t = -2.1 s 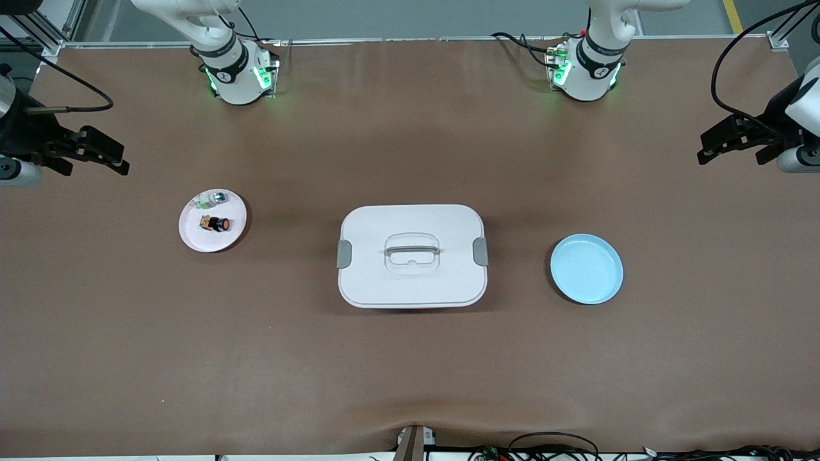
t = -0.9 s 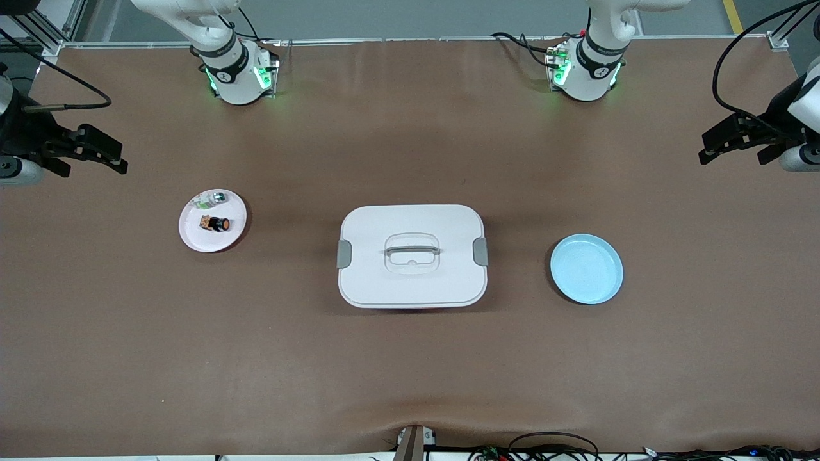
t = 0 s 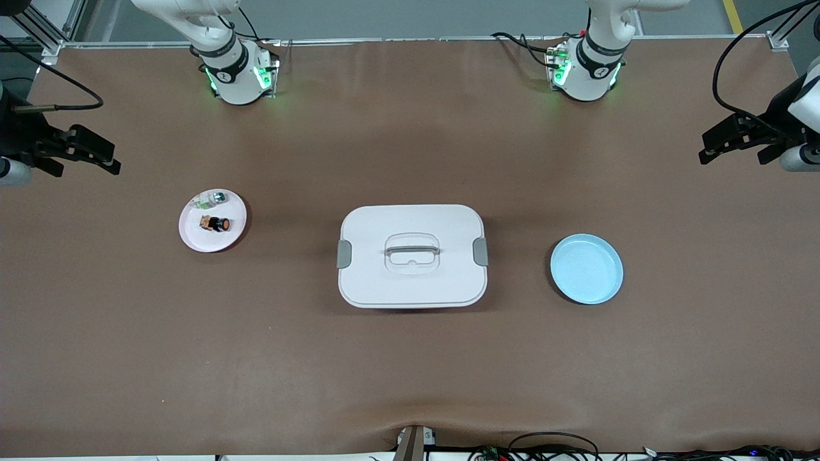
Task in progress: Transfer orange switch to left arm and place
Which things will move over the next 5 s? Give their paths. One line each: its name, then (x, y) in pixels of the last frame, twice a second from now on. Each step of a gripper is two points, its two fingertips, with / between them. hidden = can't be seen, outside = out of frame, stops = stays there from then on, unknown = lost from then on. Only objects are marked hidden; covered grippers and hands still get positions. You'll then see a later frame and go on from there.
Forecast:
robot's right gripper: (65, 172)/(117, 170) (79, 180)/(129, 179) (124, 192)/(167, 194) (154, 195)/(190, 198) (172, 204)/(205, 208) (186, 218)/(218, 222) (195, 221)/(225, 225) (197, 223)/(227, 226) (197, 223)/(227, 226) (200, 225)/(222, 227) (187, 216)/(210, 221)

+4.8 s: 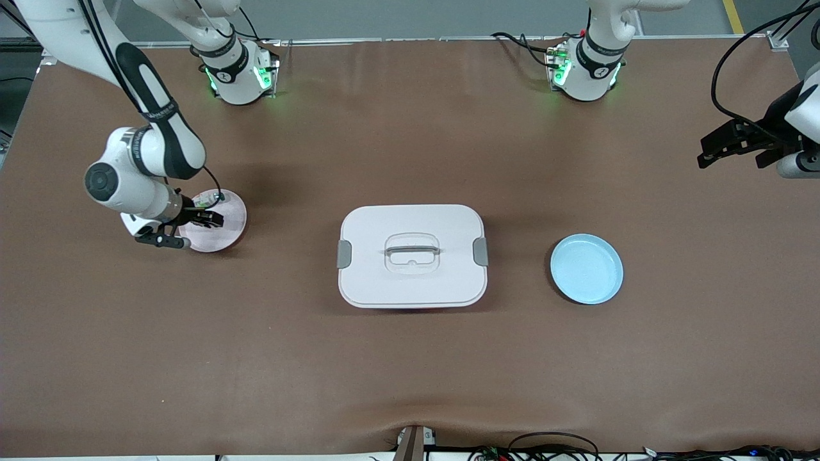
orange and black switch: (213, 220) (229, 213) (252, 204) (291, 193) (331, 182) (371, 181) (413, 187) (454, 184) (478, 176) (488, 174) (491, 175)
robot's left gripper: (702, 164)/(755, 164) (693, 163)/(744, 165) (681, 147)/(714, 154) (663, 143)/(681, 153) (606, 164)/(623, 174) (571, 175)/(590, 185) (537, 179)/(559, 189) (504, 181)/(529, 191) (488, 187)/(514, 196) (482, 187)/(509, 196) (474, 182)/(501, 192)
robot's right gripper: (197, 220)/(219, 223) (195, 208)/(218, 217) (239, 194)/(258, 210) (274, 182)/(289, 205) (324, 167)/(335, 196) (377, 172)/(383, 205) (420, 176)/(421, 212) (462, 183)/(461, 217) (487, 171)/(486, 205) (499, 171)/(497, 206) (503, 171)/(500, 206)

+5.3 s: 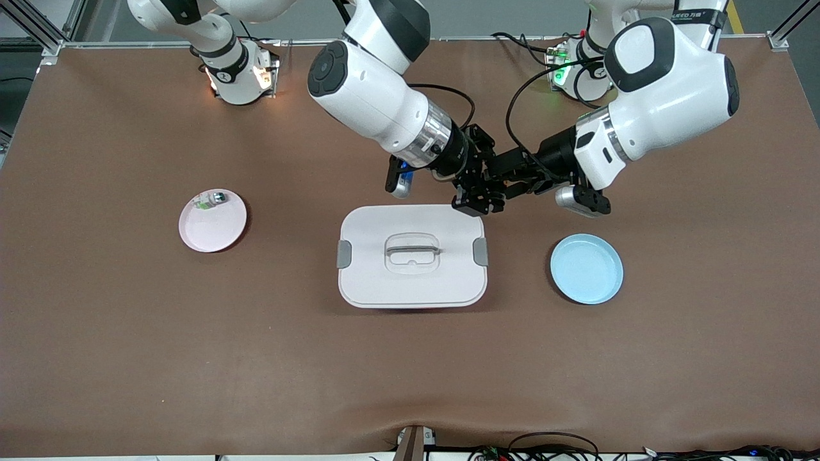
orange and black switch: (492, 175) (492, 178) (493, 182) (496, 187) (552, 187) (610, 188) (640, 196) (645, 211) (639, 227) (613, 247) (602, 259)
robot's left gripper: (476, 184)/(504, 194) (477, 186)/(500, 195) (479, 189)/(491, 194) (484, 190)/(495, 194) (537, 179)/(549, 182) (605, 184)/(617, 181) (642, 197)/(649, 186) (649, 219)/(649, 205) (634, 234)/(632, 221) (606, 253)/(604, 241) (596, 265)/(595, 253)
robot's right gripper: (503, 174)/(500, 208) (503, 180)/(499, 214) (504, 183)/(500, 217) (496, 178)/(491, 224) (461, 186)/(462, 231) (390, 192)/(409, 231) (302, 191)/(337, 218) (202, 196)/(247, 209) (122, 192)/(171, 197) (90, 180)/(142, 185) (99, 179)/(151, 183)

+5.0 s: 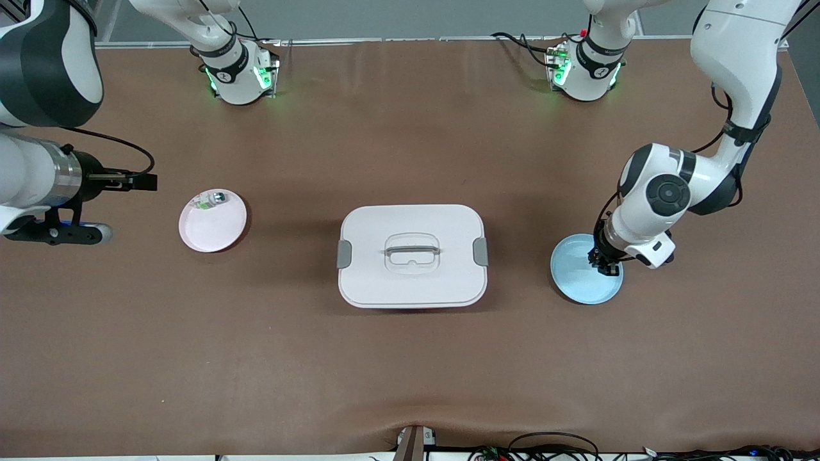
robot's left gripper: (596, 266)/(595, 254) (589, 273)/(587, 262) (586, 273)/(585, 261) (588, 279)/(586, 258) (594, 293)/(587, 261) (606, 298)/(597, 265) (600, 292)/(600, 258) (593, 271)/(613, 246) (589, 255)/(622, 249) (622, 245)/(659, 243) (648, 228)/(689, 227)
robot's right gripper: (100, 179)/(152, 182) (103, 181)/(154, 184) (94, 181)/(145, 184) (86, 178)/(136, 183) (70, 181)/(120, 188) (55, 184)/(104, 192) (35, 192)/(85, 201) (29, 188)/(81, 194) stops

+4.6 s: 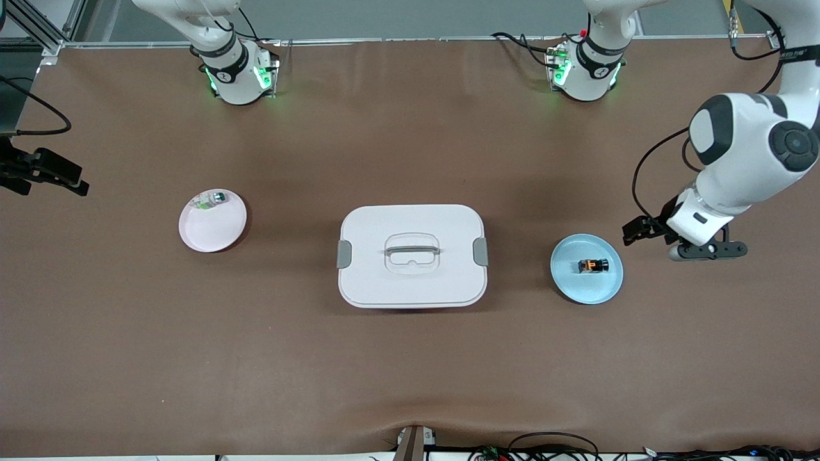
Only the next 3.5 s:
robot's left gripper: (627, 242)/(665, 241) (652, 227)/(695, 225) (663, 209)/(708, 208) (669, 203)/(716, 202) (682, 195)/(730, 193) (703, 174)/(755, 173) (703, 168)/(756, 166) (710, 165)/(763, 163)

